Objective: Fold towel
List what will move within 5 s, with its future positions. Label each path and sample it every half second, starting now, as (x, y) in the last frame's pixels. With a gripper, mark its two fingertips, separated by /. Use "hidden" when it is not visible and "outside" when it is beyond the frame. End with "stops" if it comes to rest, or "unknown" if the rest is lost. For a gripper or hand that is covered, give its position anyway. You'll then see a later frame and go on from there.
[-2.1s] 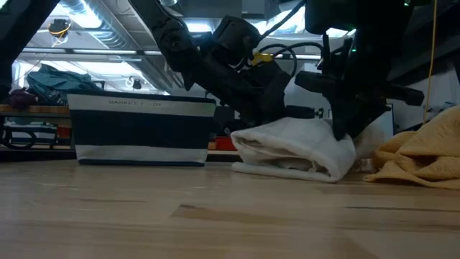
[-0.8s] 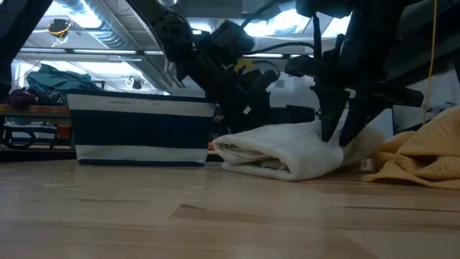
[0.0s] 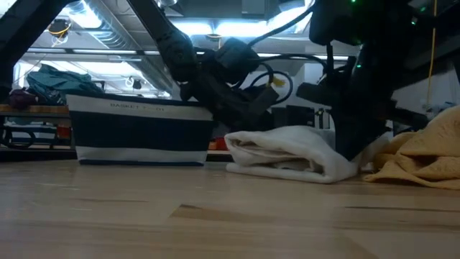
folded white towel: (302, 153) (302, 148) (326, 133) (335, 128) (330, 138) (322, 147) (312, 142) (308, 145) (305, 149) (302, 153) (302, 156)
robot's left gripper: (284, 161)/(288, 158) (297, 150)/(297, 150) (314, 121)/(314, 121) (320, 102)/(320, 102) (312, 121)/(312, 120) (294, 138)/(294, 138) (291, 110)/(292, 110) (284, 106)/(284, 106) (274, 111)/(281, 109) (270, 123)/(275, 117) (250, 167)/(252, 165)
robot's right gripper: (339, 161)/(343, 162) (324, 153)/(324, 153) (333, 120)/(334, 120) (340, 104)/(340, 104) (344, 115)/(344, 115) (349, 136)/(363, 135) (343, 123)/(353, 122) (341, 119)/(350, 119) (341, 122)/(355, 123) (328, 119)/(340, 121) (351, 150)/(360, 150)

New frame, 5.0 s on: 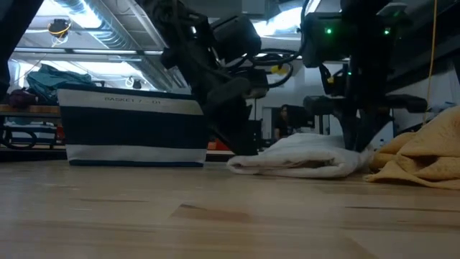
robot's left gripper: (250, 167)/(252, 165) (257, 127)/(260, 122) (255, 115)/(260, 110) (207, 139)/(211, 136) (232, 129)/(235, 124) (251, 117)/(255, 109) (257, 119)/(263, 112) (267, 127)/(273, 121) (265, 134)/(270, 129) stops
robot's right gripper: (351, 150)/(360, 150) (330, 135)/(338, 136) (324, 110)/(332, 112) (329, 106)/(337, 108) (335, 98)/(345, 100) (370, 30)/(377, 34) (376, 60)/(382, 63) (365, 100)/(373, 103) (362, 128)/(371, 130) (353, 127)/(362, 129) (348, 124)/(357, 127)

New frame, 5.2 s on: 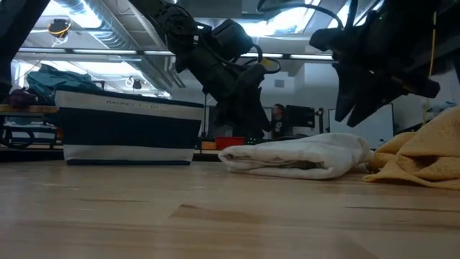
robot's left gripper: (264, 135)/(270, 130) (264, 135)/(270, 130) (264, 135)/(270, 130) (266, 133)/(272, 128) (274, 122)/(280, 116) (274, 122)/(281, 116) (274, 122)/(281, 116) (274, 122)/(280, 116) (254, 138)/(262, 132) (264, 160)/(272, 155) (273, 171)/(279, 165)
robot's right gripper: (338, 120)/(350, 125) (335, 119)/(363, 130) (332, 118)/(360, 130) (331, 117)/(359, 129) (334, 119)/(361, 129) (333, 118)/(360, 129) (331, 117)/(359, 129) (329, 116)/(358, 129) (341, 133)/(376, 143) (326, 160)/(361, 170) (316, 167)/(349, 177)

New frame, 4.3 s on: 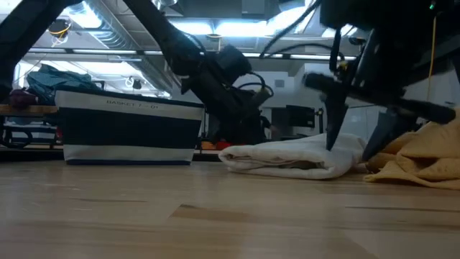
folded white towel: (298, 156) (295, 154) (292, 152) (295, 152) (297, 142) (306, 113) (321, 105) (329, 118) (337, 131) (344, 142) (344, 141)
robot's left gripper: (261, 151)/(268, 146) (266, 173)/(273, 167) (278, 170)/(284, 165) (286, 162)/(287, 161) (297, 145)/(297, 145) (306, 106)/(306, 105) (313, 84)/(313, 84) (317, 100)/(317, 100) (325, 126)/(325, 126) (319, 128)/(325, 127) (310, 105)/(318, 101)
robot's right gripper: (328, 147)/(363, 158) (319, 169)/(353, 179) (311, 165)/(343, 175) (320, 168)/(322, 169) (312, 152)/(314, 152) (326, 110)/(328, 110) (339, 100)/(340, 100) (355, 111)/(356, 111) (359, 146)/(360, 146) (363, 156)/(377, 153) (367, 133)/(385, 129)

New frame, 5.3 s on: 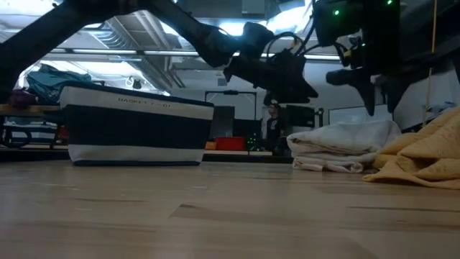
folded white towel: (344, 140) (344, 140) (340, 144) (337, 147) stops
yellow towel: (427, 155) (427, 155) (427, 155) (427, 155) (427, 155) (427, 155) (427, 155) (427, 155) (427, 155) (422, 148) (409, 132)
robot's left gripper: (312, 98)/(320, 93) (320, 126)/(325, 122) (308, 156)/(312, 155) (311, 151)/(316, 150) (312, 142)/(317, 140) (319, 143)/(325, 140) (325, 144)/(331, 140) (319, 140)/(324, 134) (368, 130)/(375, 127) (374, 170)/(382, 176) (370, 175)/(375, 179)
robot's right gripper: (374, 114)/(393, 111) (389, 133)/(406, 128) (379, 142)/(395, 138) (367, 147)/(383, 144) (356, 107)/(371, 107) (342, 125)/(356, 124) (349, 156)/(363, 151) (341, 111)/(353, 107) (315, 50)/(327, 55) (305, 40)/(315, 47) (295, 33)/(305, 42)

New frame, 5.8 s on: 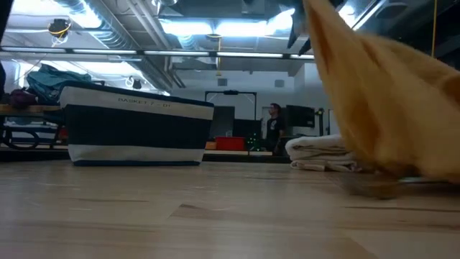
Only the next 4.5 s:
yellow towel: (388, 106) (305, 108) (255, 95) (221, 85) (182, 101) (156, 96) (137, 91) (121, 92) (119, 92) (116, 93)
metal fork: (388, 186) (275, 186) (210, 177) (200, 175) stops
robot's right gripper: (291, 45)/(302, 53) (282, 49)/(291, 58) (266, 36)/(274, 48) (266, 38)/(274, 49) (257, 6)/(259, 22) outside (195, 56)/(200, 64) (192, 85)/(199, 86) (198, 102)/(205, 105) (201, 112)/(207, 114)

